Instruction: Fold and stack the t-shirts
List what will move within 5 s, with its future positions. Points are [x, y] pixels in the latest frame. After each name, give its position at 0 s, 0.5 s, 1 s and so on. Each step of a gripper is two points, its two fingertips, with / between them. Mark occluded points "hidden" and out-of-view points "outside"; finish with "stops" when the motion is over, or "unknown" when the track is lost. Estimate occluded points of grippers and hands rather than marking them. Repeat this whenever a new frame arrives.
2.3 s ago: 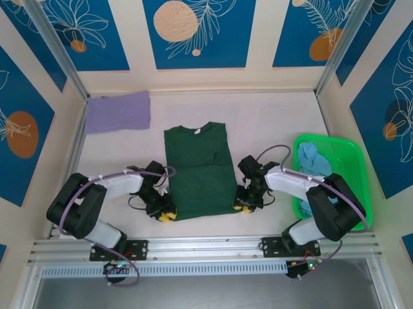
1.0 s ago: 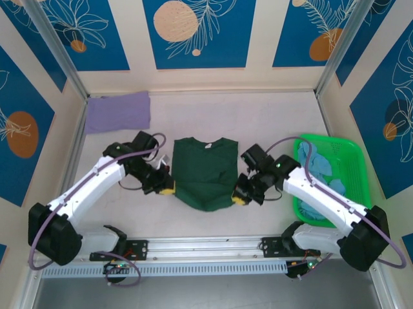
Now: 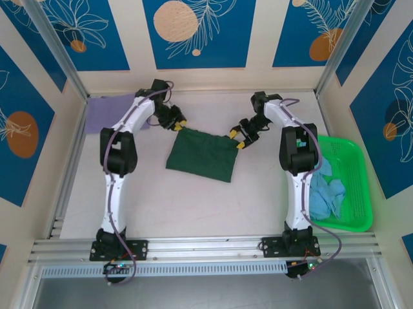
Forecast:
dark green t-shirt: [203, 154] [203, 153] [201, 155] [192, 177] [192, 179] [192, 176] [192, 176] [192, 176] [197, 171] [191, 149] [171, 120]
robot's left gripper: [181, 127]/[185, 124] [172, 126]/[181, 118] [184, 165]/[194, 162] [176, 190]/[186, 187] [176, 160]/[185, 156] [163, 164]/[170, 161] [152, 156]/[166, 147] [151, 176]/[167, 171] [164, 168]/[169, 167] [174, 137]/[174, 137] [157, 97]/[157, 97]
robot's right gripper: [232, 139]/[238, 146] [232, 133]/[238, 141] [212, 172]/[216, 175] [213, 190]/[216, 191] [212, 162]/[216, 164] [213, 152]/[215, 154] [213, 143]/[220, 149] [219, 135]/[227, 142] [227, 149]/[235, 155] [237, 157]/[245, 164] [244, 166]/[253, 173]

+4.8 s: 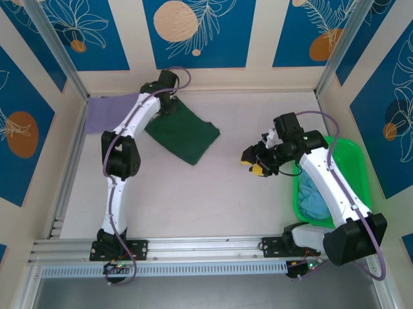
dark green t-shirt: [181, 131] [157, 112] [140, 106] [130, 103] [120, 104] [120, 107] [121, 111] stops
robot's left gripper: [165, 110]/[165, 110] [144, 93]/[144, 93] [127, 85]/[127, 85] [114, 80]/[114, 80] [92, 86]/[97, 85] [71, 91]/[94, 83] [132, 122]/[153, 112] [92, 156]/[117, 147] [103, 168]/[126, 163] [115, 148]/[137, 146] [115, 153]/[137, 152]
robot's right gripper: [242, 162]/[250, 169] [245, 167]/[254, 175] [242, 170]/[251, 178] [233, 171]/[243, 177] [233, 171]/[243, 178] [234, 166]/[245, 172] [250, 135]/[266, 141] [265, 138]/[287, 142] [258, 139]/[278, 141] [255, 150]/[275, 149] [255, 144]/[274, 142]

